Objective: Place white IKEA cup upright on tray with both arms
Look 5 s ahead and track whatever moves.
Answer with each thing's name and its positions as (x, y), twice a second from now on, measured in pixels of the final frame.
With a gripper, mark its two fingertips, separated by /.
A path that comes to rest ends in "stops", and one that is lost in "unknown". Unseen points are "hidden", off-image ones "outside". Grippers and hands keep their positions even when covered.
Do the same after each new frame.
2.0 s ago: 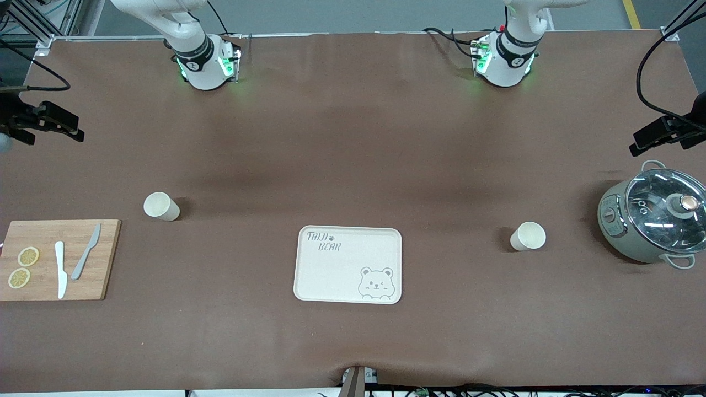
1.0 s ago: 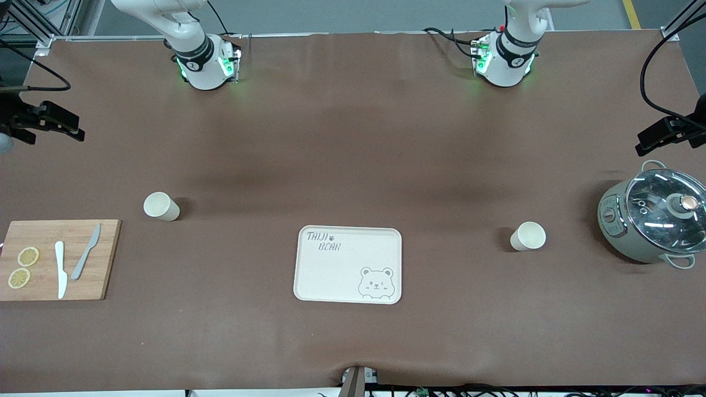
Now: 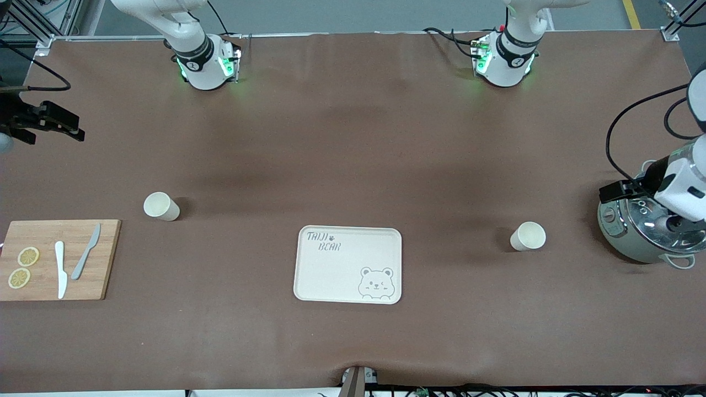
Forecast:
white cup: (528, 236) (528, 236) (528, 236) (528, 236) (528, 236) (528, 236) (528, 237) (527, 237) (521, 242) (511, 246) (501, 246)
robot's left gripper: (602, 200)/(644, 194) (582, 219)/(621, 213) (544, 236)/(577, 231) (538, 235)/(565, 231) (532, 237)/(553, 233) (536, 236)/(547, 234) (538, 235)/(541, 235) (538, 235)/(539, 235) (535, 240)/(536, 240) (523, 242)/(523, 242) (512, 242)/(513, 241)

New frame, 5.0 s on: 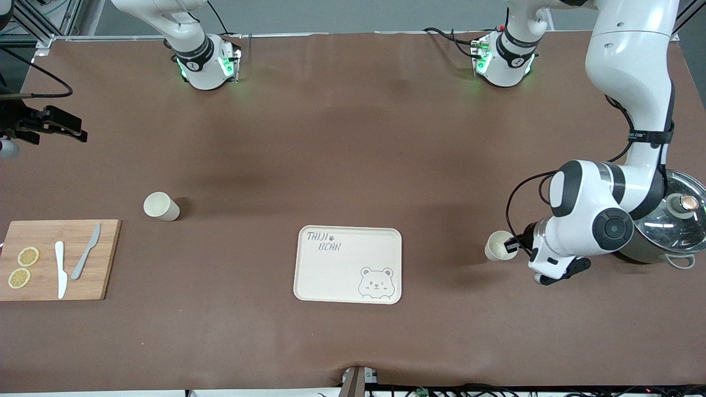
white cup: (501, 246) (484, 247) (462, 255) (433, 259) (403, 262) (395, 258) (387, 253) stops
white cup: (161, 206) (161, 206) (161, 206) (161, 206) (161, 206) (164, 203) (166, 200) (184, 198) (233, 206) (284, 223) (306, 239)
robot's left gripper: (511, 242)/(512, 241) (495, 242)/(496, 242) (473, 248)/(474, 248) (445, 254)/(446, 254) (410, 255)/(410, 254) (393, 247)/(394, 246) (388, 243)/(389, 242) (380, 251)/(394, 237) (385, 261)/(408, 240) (427, 259)/(455, 240) (481, 251)/(516, 237)
robot's right gripper: (40, 140)/(84, 138) (52, 150)/(95, 148) (65, 177)/(106, 174) (74, 186)/(112, 183) (108, 200)/(140, 202) (132, 200)/(155, 202) (149, 199)/(150, 199) (168, 192)/(169, 193) (223, 194)/(223, 195) (288, 212)/(288, 213) (305, 230)/(305, 231)

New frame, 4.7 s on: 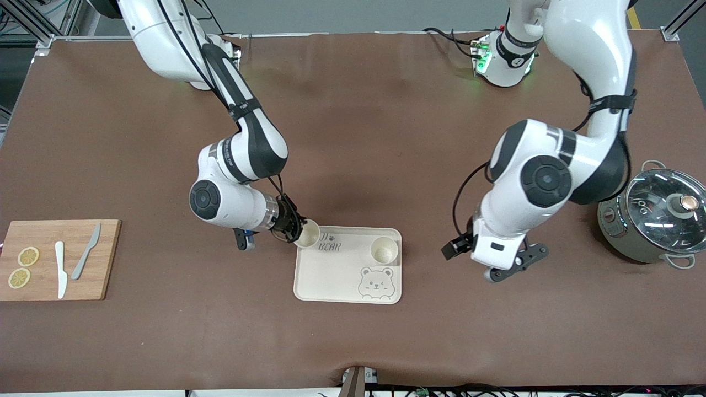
white cup: (306, 234) (307, 244) (311, 248) stops
robot's left gripper: (450, 254)/(481, 237) (513, 242)/(551, 231) (593, 217)/(635, 208) (623, 199)/(667, 189) (627, 197)/(671, 188) (636, 191)/(683, 182) (643, 178)/(694, 171) (629, 157)/(679, 151) (623, 157)/(672, 151) (606, 149)/(651, 145) (599, 146)/(644, 143)
robot's right gripper: (304, 221)/(304, 222) (306, 231)/(306, 232) (312, 231)/(314, 242) (308, 215)/(315, 245) (275, 207)/(283, 240) (229, 193)/(244, 224) (133, 173)/(163, 193) (81, 165)/(118, 170) (61, 145)/(101, 148) (60, 135)/(101, 137) (46, 129)/(90, 131)

